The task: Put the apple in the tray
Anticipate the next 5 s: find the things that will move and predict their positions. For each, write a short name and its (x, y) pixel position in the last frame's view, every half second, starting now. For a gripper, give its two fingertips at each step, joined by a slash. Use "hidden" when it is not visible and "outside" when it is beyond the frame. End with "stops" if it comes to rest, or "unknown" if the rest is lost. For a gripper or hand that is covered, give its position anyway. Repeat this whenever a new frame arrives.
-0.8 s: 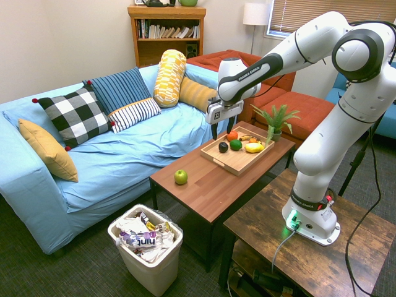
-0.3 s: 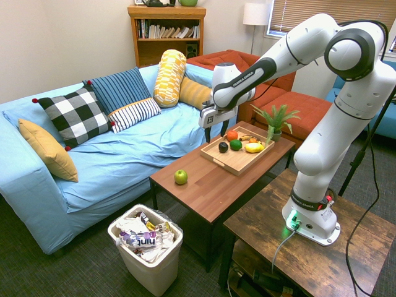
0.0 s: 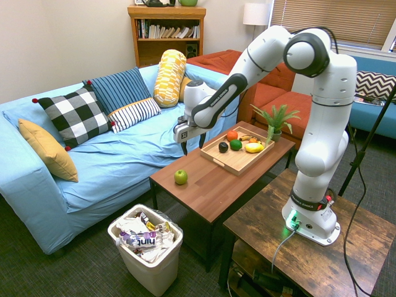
green apple: (181, 177) (181, 177) (181, 177) (181, 177) (182, 177) (188, 155) (218, 144) (233, 148) (234, 154) stops
robot gripper: (186, 155)/(200, 148) (171, 169)/(185, 162) (171, 177)/(186, 170) (175, 181)/(189, 174) (177, 181)/(189, 174) (183, 159)/(194, 153) (213, 147)/(224, 142) (228, 151)/(239, 147) (228, 157)/(240, 153) (227, 153)/(240, 150) (227, 147)/(241, 145)

